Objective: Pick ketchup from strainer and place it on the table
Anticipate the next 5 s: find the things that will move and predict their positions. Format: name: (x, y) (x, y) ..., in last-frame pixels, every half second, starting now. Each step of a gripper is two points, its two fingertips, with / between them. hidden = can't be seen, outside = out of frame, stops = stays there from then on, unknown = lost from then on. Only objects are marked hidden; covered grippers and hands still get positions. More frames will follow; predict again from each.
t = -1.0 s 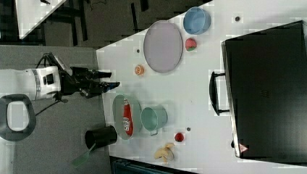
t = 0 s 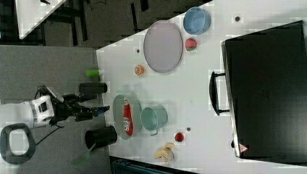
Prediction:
red ketchup bottle: (128, 119) (128, 119) (128, 119) (128, 119) (128, 119) (118, 117) (107, 115) (100, 108) (108, 92) (116, 75) (151, 75)
black two-finger gripper: (97, 97)/(109, 108) (98, 109)/(105, 114) (100, 121)/(103, 119) (120, 121)/(123, 120) (128, 123)/(130, 122) (120, 122)/(122, 122) (108, 121)/(111, 120) (102, 116)/(105, 115) (109, 101)/(112, 100) (117, 86)/(120, 85) (152, 86)/(155, 85)

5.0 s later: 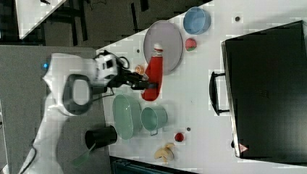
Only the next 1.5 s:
red ketchup bottle: (153, 75) (169, 82) (175, 92) (181, 102)
black two-finger gripper: (154, 87)/(158, 85) (168, 91)/(172, 89) (162, 89)/(168, 87) (157, 88)/(163, 84)

